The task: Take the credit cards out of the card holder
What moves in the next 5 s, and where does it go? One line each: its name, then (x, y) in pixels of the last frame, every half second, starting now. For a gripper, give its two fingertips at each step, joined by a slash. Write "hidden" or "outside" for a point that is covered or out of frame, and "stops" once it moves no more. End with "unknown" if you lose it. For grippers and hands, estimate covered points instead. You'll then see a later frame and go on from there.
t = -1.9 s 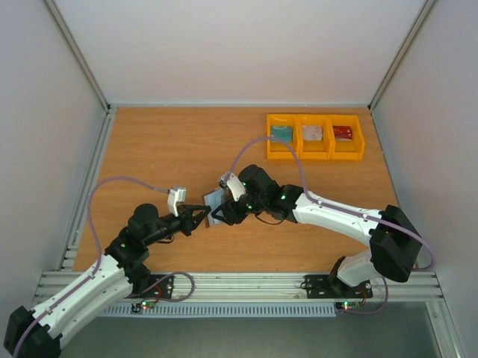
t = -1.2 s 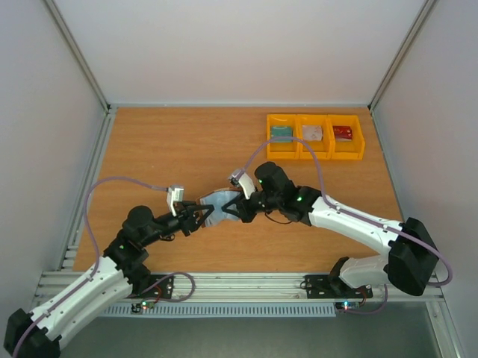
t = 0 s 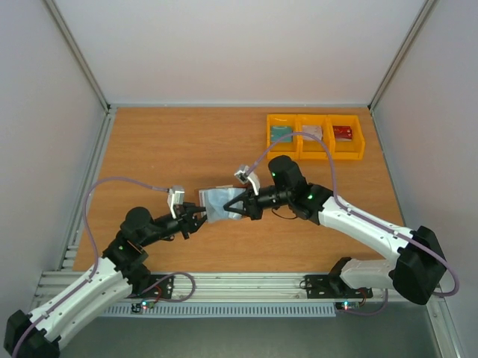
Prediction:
brown card holder with clear sleeves: (223, 204) (219, 201) (217, 198) (222, 198) (228, 196) (228, 196) (229, 200) (231, 206) (233, 206) (240, 208) (241, 208)
white patterned credit card: hidden hidden hidden hidden (216, 196) (216, 197) (216, 199) (216, 203) (218, 204) (226, 207) (229, 208)
robot's left gripper: (211, 206)/(213, 208) (207, 204)/(208, 205) (205, 191)/(207, 194) (208, 196)/(209, 198) (216, 201)/(217, 202) (216, 200)/(217, 201) (216, 202)/(217, 203) (217, 206)/(218, 208) stops
robot's right gripper: (224, 208)/(224, 207) (232, 203)/(240, 186) (213, 189)/(219, 177) (220, 197)/(224, 189) (234, 204)/(241, 195) (230, 203)/(238, 188) (244, 200)/(259, 177) (236, 208)/(242, 187) (235, 201)/(235, 200) (244, 203)/(244, 202) (244, 205)/(244, 203)

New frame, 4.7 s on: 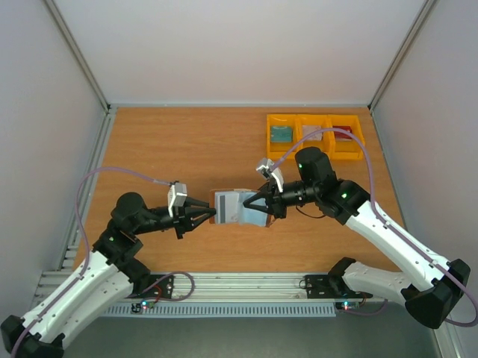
brown card holder with clear sleeves: (240, 208) (241, 207) (242, 207) (243, 206) (243, 206) (243, 206) (243, 207) (243, 206) (239, 205) (233, 207) (226, 204)
red credit card: hidden hidden hidden hidden hidden hidden hidden hidden (224, 206) (220, 206) (214, 202)
robot's left gripper: (214, 207)/(215, 211) (219, 205)/(220, 213) (222, 202)/(225, 214) (218, 207)/(218, 216) (218, 206)/(219, 217) (220, 210)/(220, 211) (220, 212)/(220, 212) (220, 214)/(220, 214) (221, 202)/(222, 209) (222, 200)/(224, 208) (222, 204)/(222, 206)
robot's right gripper: (244, 204)/(244, 203) (244, 204)/(244, 202) (241, 198)/(241, 197) (245, 201)/(245, 200) (246, 201)/(246, 200) (246, 201)/(246, 199) (246, 203)/(246, 202) (246, 204)/(246, 203) (242, 200)/(243, 199) (236, 207)/(236, 205) (231, 204)/(231, 202)

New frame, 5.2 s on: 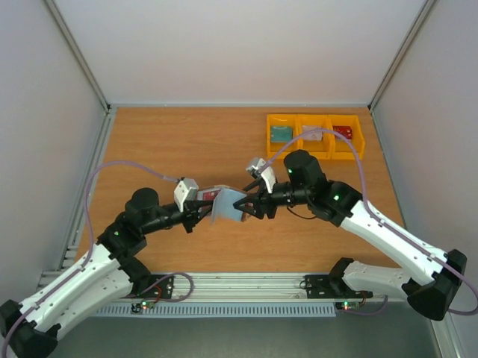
brown card holder with clear sleeves: (223, 203) (212, 193) (214, 201) (216, 201) (222, 203) (238, 191) (242, 188) (226, 196) (227, 199) (224, 202) (225, 205)
white patterned credit card: hidden hidden (217, 203) (227, 201) (232, 204) (248, 194) (252, 190) (236, 199) (236, 203) (232, 205) (232, 207)
red credit card: (211, 200) hidden (203, 198) (205, 201) (210, 202) (227, 189) (231, 185) (214, 193) (213, 194) (209, 199) (210, 204)
robot's left gripper: (215, 201)/(216, 202) (196, 190)/(196, 192) (203, 202)/(204, 203) (211, 199)/(212, 200) (209, 198)/(213, 204) (198, 191)/(209, 204) (212, 193)/(216, 203) (222, 197)/(225, 203) (219, 198)/(221, 204) (225, 205)/(225, 205) (224, 206)/(224, 206)
robot's right gripper: (236, 207)/(239, 191) (239, 188)/(245, 177) (228, 204)/(238, 187) (228, 215)/(236, 194) (230, 212)/(231, 210) (248, 197)/(248, 196) (252, 193)/(253, 192) (234, 204)/(234, 202) (236, 208)/(236, 206) (233, 210)/(233, 208) (236, 216)/(236, 207)

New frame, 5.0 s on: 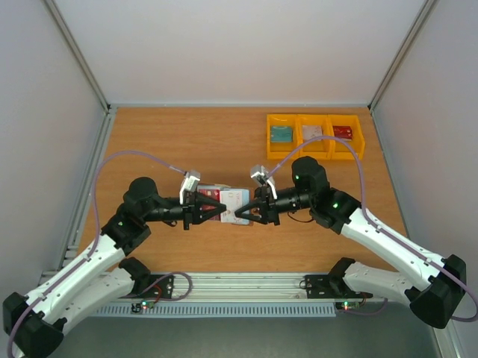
brown card holder with clear sleeves: (225, 205) (228, 206) (230, 206) (231, 208) (230, 210) (238, 205) (246, 201) (245, 212) (241, 222) stops
white patterned credit card: (232, 207) (230, 207) (230, 209) (232, 210) (231, 212) (225, 206) (218, 200) (215, 197) (216, 197) (217, 198) (219, 201)
red credit card: (210, 204) (211, 206) (214, 206) (214, 208) (212, 212) (222, 206) (232, 201) (232, 213) (230, 223) stops
robot's left gripper: (224, 206)/(224, 206) (223, 207)/(223, 208) (219, 197)/(219, 199) (222, 196)/(222, 198) (221, 199)/(221, 199) (218, 197)/(218, 197) (208, 191)/(208, 191) (205, 188)/(205, 188) (206, 189)/(206, 189) stops
robot's right gripper: (236, 216)/(236, 207) (240, 210)/(240, 209) (240, 212)/(240, 211) (240, 214)/(240, 212) (241, 214)/(241, 212) (249, 212)/(249, 210) (257, 204)/(257, 203) (250, 213)/(250, 213) (248, 224)/(250, 224) (265, 220)/(279, 218) (252, 200)/(260, 175)

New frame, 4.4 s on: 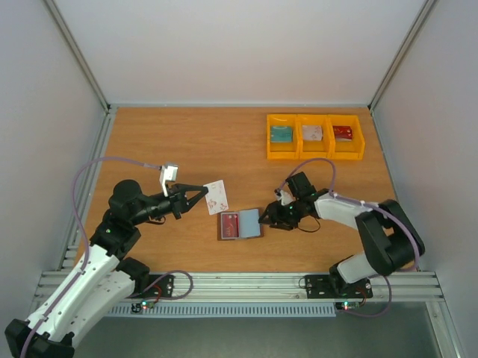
white patterned credit card: (216, 197) (219, 200) (221, 203) (242, 189) (279, 160) (314, 133) (312, 133) (311, 133) (311, 133) hidden (311, 133)
robot's left gripper: (206, 189)/(206, 189) (207, 189)/(207, 189) (212, 195)/(212, 195) (209, 186)/(214, 197) (184, 189)/(200, 192) (171, 187)/(188, 187) stops
robot's right gripper: (259, 224)/(269, 223) (265, 189)/(280, 169) (226, 203)/(226, 190) (236, 187)/(236, 187) (332, 136)/(332, 136) (331, 129)/(332, 129) (321, 127)/(321, 127) (314, 129)/(315, 129) (309, 112)/(322, 132) (295, 101)/(318, 111) (256, 196)/(277, 191)

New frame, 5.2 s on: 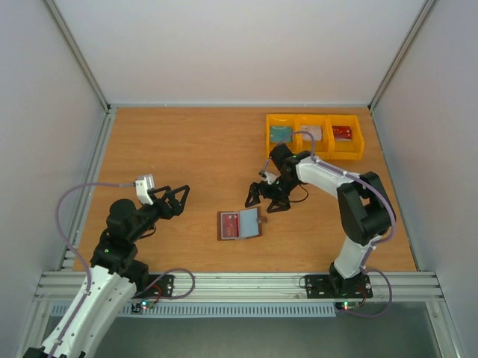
brown card holder with clear sleeves: (240, 225) (239, 225) (235, 202) (228, 189) (224, 194) (220, 192) (217, 189) (217, 189) (217, 189) (218, 190) (220, 193)
red credit card: (230, 225) (230, 225) (224, 204) (215, 191) (211, 197) (208, 195) (205, 191) (204, 191) (206, 193) (207, 195) (209, 200)
robot's left gripper: (169, 187)/(188, 187) (170, 188)/(188, 187) (179, 186)/(194, 189) (196, 191)/(203, 200) (201, 196)/(204, 202) (202, 198)/(202, 199) (198, 193)/(198, 194) (199, 195)/(199, 196) (200, 198)/(201, 198) (201, 198)/(201, 199) (202, 200)/(202, 202)
robot's right gripper: (248, 210)/(266, 207) (250, 216)/(251, 216) (245, 180)/(246, 179) (237, 181)/(238, 180) (235, 187)/(236, 186) (236, 187)/(237, 179) (230, 187)/(234, 175) (213, 194)/(215, 187) (214, 196)/(216, 186) (213, 196)/(213, 192) (214, 197)/(214, 196)

